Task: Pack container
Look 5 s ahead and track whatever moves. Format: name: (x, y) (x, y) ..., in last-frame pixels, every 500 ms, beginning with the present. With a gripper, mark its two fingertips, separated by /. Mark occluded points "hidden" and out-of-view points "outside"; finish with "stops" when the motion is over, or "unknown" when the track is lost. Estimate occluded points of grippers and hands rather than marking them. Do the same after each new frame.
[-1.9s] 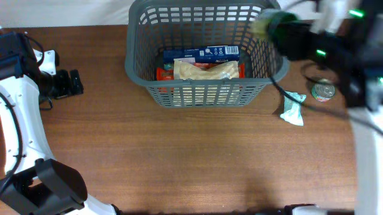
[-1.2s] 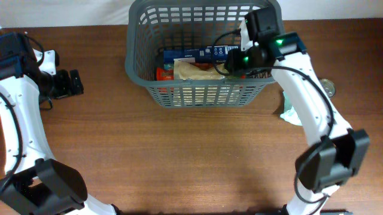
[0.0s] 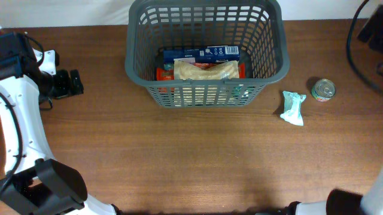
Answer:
small tin can: (323, 90) (323, 90) (323, 90) (323, 90) (323, 90) (323, 90) (323, 90) (323, 90) (323, 90) (323, 90) (338, 65)
robot's right gripper: (370, 25)/outside (317, 78)/(343, 92) (314, 74)/(338, 88) (312, 79)/(335, 92) (311, 75)/(333, 89) (315, 73)/(338, 87) (317, 78)/(340, 92) (316, 78)/(340, 92) (313, 84)/(336, 97) (318, 86)/(330, 94) (323, 73)/(336, 82)

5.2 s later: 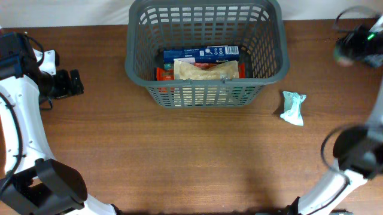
mint green packet: (293, 108) (293, 108) (293, 108) (293, 108) (293, 108) (293, 108) (293, 108) (293, 108) (293, 108) (306, 87) (324, 58)
robot's right gripper: (346, 37)/(361, 48) (286, 9)/(309, 8) (198, 48)/(216, 43) (205, 76)/(221, 71) (203, 78)/(228, 69) (225, 26)/(264, 16) (365, 24)/outside (290, 86)/(314, 98) (283, 102)/(309, 110) (291, 112)/(295, 113) (313, 70)/(315, 71)

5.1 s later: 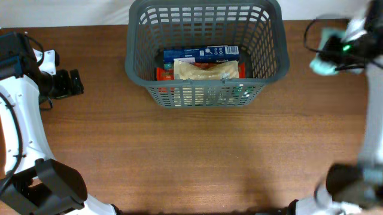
green-lidded jar: (241, 91) (241, 92) (241, 93) (240, 94) (237, 97) (235, 100) stops
mint green packet: (327, 52) (274, 57) (221, 63) (186, 72) (181, 85) (176, 99) stops
robot's right gripper: (325, 50)/(327, 51) (259, 40)/(260, 40) (205, 51)/(205, 50) (184, 79)/(189, 70) (188, 90)/(195, 80) outside (375, 26)/outside (351, 51)/outside (351, 52)/outside (351, 52)/outside (374, 40)/outside

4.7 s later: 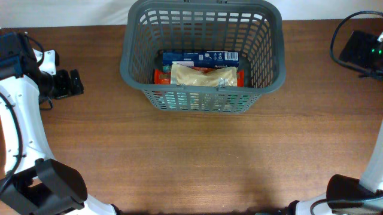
robot's left gripper: (51, 97)/(83, 88) (51, 97)/(83, 88) (51, 97)/(83, 88) (51, 97)/(83, 88) (51, 97)/(83, 88) (51, 97)/(83, 88) (55, 101)/(88, 93) (92, 140)/(126, 140) (91, 119)/(130, 124) (97, 124)/(134, 128) (106, 130)/(139, 135)
robot's right gripper: (352, 50)/outside (382, 48)/outside (334, 105)/(368, 124) (297, 133)/(320, 148) (287, 134)/(309, 147) stops

